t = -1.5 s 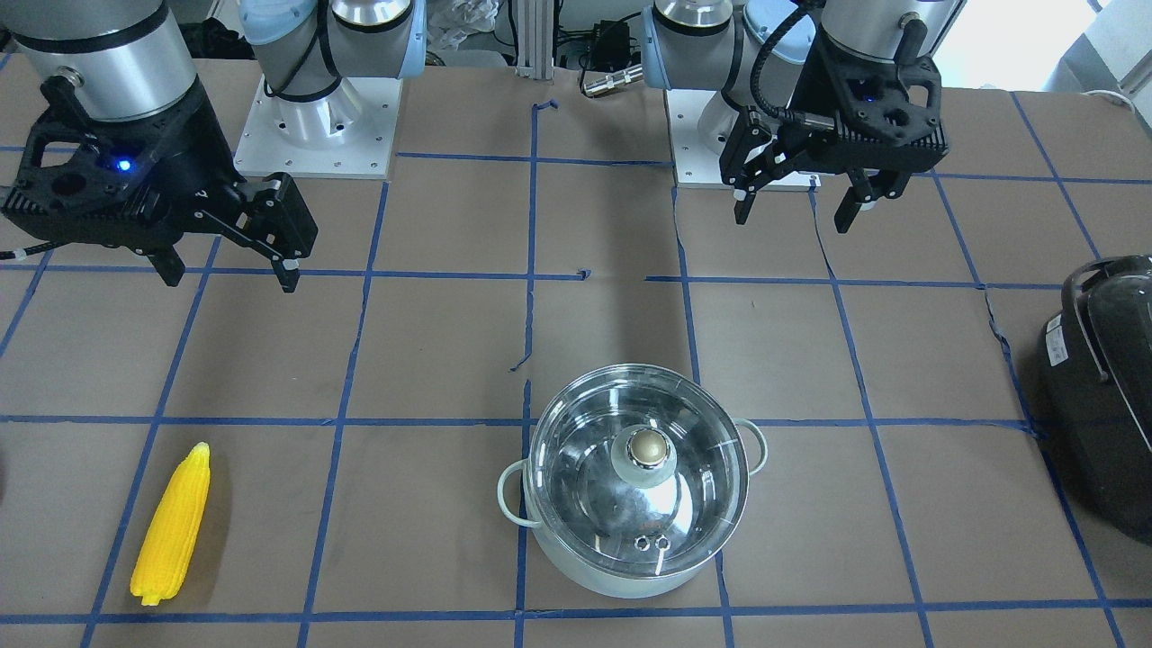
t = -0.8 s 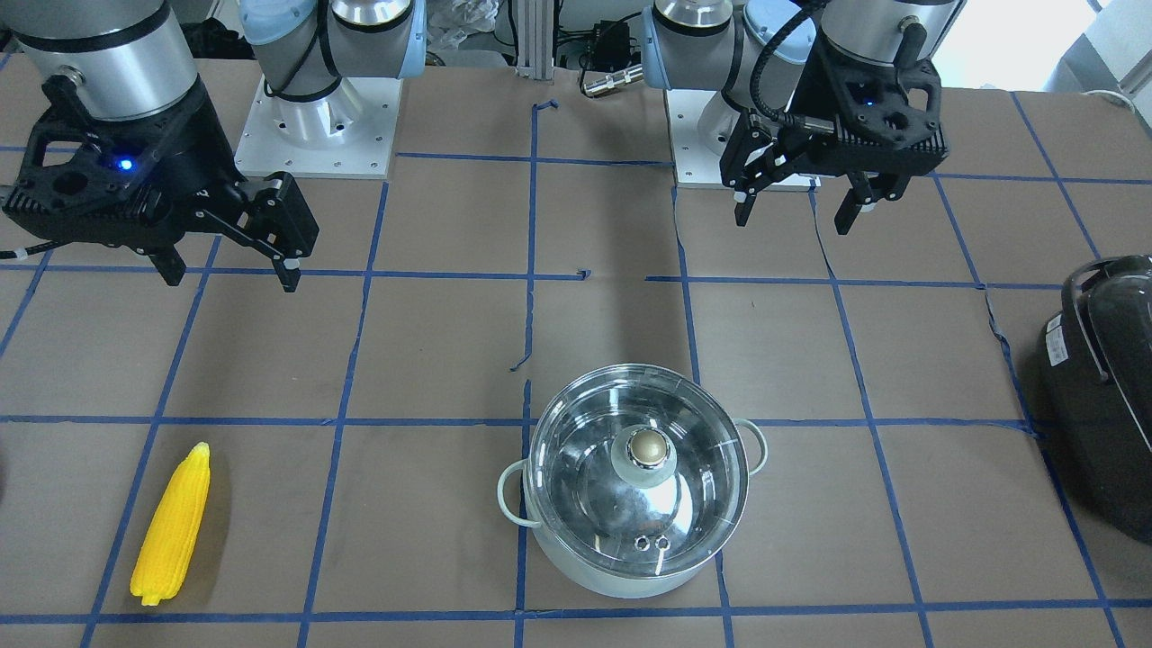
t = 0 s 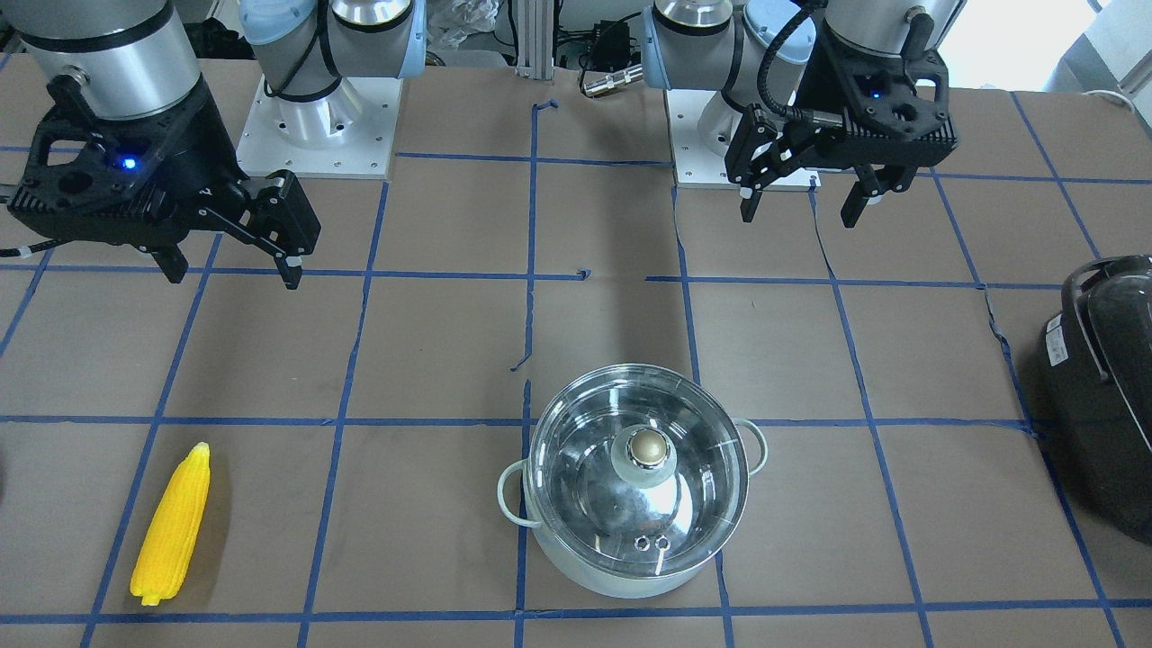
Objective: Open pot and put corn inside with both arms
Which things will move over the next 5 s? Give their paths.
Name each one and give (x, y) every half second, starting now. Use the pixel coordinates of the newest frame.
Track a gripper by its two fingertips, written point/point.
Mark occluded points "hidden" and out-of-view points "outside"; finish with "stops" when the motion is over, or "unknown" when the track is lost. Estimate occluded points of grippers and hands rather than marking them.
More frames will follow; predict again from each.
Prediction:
yellow corn cob: (173, 524) (173, 524) (173, 524) (173, 524) (173, 524) (173, 524) (173, 524) (173, 524) (151, 523) (125, 522) (188, 521)
glass pot lid with knob: (639, 468) (639, 468) (639, 468) (639, 468) (639, 468) (639, 468) (639, 468) (639, 468) (641, 466) (644, 463) (753, 457)
robot's left gripper: (841, 224)/(749, 219) (850, 227)/(758, 226) (859, 230)/(765, 230) (827, 286)/(735, 288) (746, 399)/(658, 402) (688, 462)/(605, 466) (670, 469)/(607, 472) (670, 460)/(608, 463) (666, 455)/(615, 458) (667, 450)/(624, 452) (767, 437)/(722, 442)
robot's right gripper: (291, 282)/(184, 277) (291, 282)/(185, 276) (291, 282)/(184, 277) (263, 296)/(156, 290) (136, 364)/(35, 352) (123, 491)/(28, 487) (190, 520)/(111, 518) (212, 521)/(147, 520) (190, 526)/(156, 525) (157, 522)/(119, 521) (198, 515)/(163, 515)

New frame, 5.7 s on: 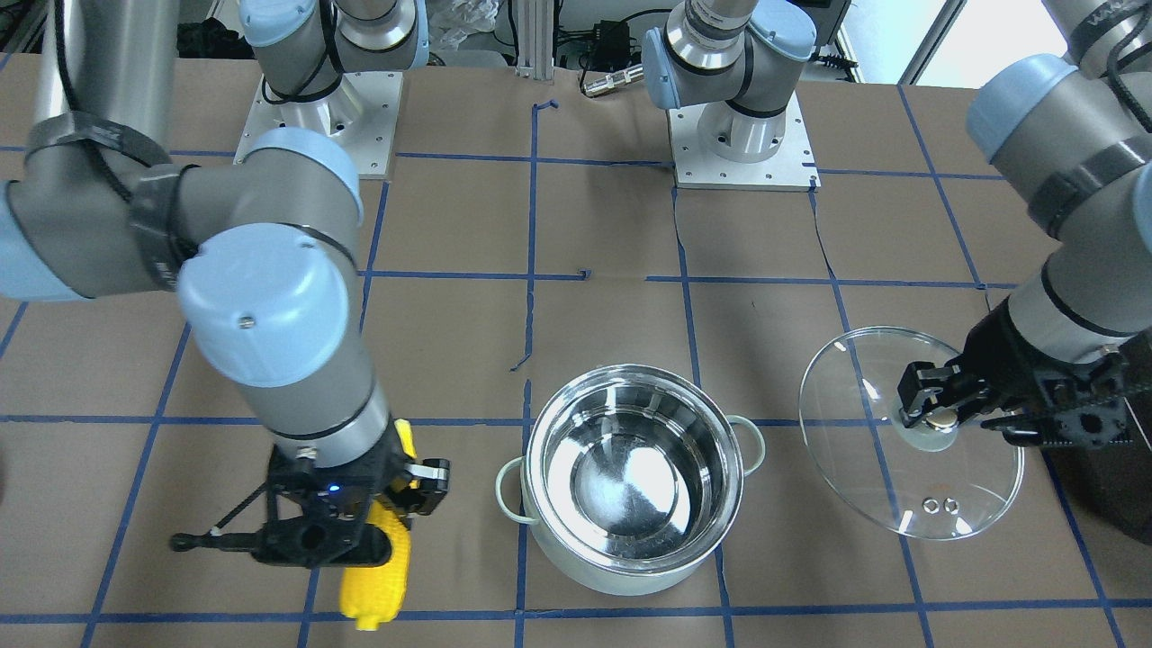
yellow corn cob: (380, 526) (541, 497) (646, 479) stops
glass pot lid with knob: (911, 432) (910, 431) (906, 432) (896, 436) (887, 440) stops
robot's left gripper: (957, 418)/(917, 418) (944, 428)/(908, 427) (933, 421)/(900, 421) (925, 426)/(892, 425) (920, 430)/(883, 429) (944, 420)/(883, 418) (945, 387)/(867, 377) (877, 324)/(786, 311) (814, 269)/(719, 254) (838, 267)/(742, 256) (862, 268)/(767, 262)
robot's right gripper: (451, 518)/(418, 518) (622, 469)/(592, 473) (660, 457)/(632, 462) (679, 463)/(623, 477) (633, 402)/(551, 418) (458, 339)/(364, 344) (331, 285)/(232, 280) (327, 261)/(229, 255) stops

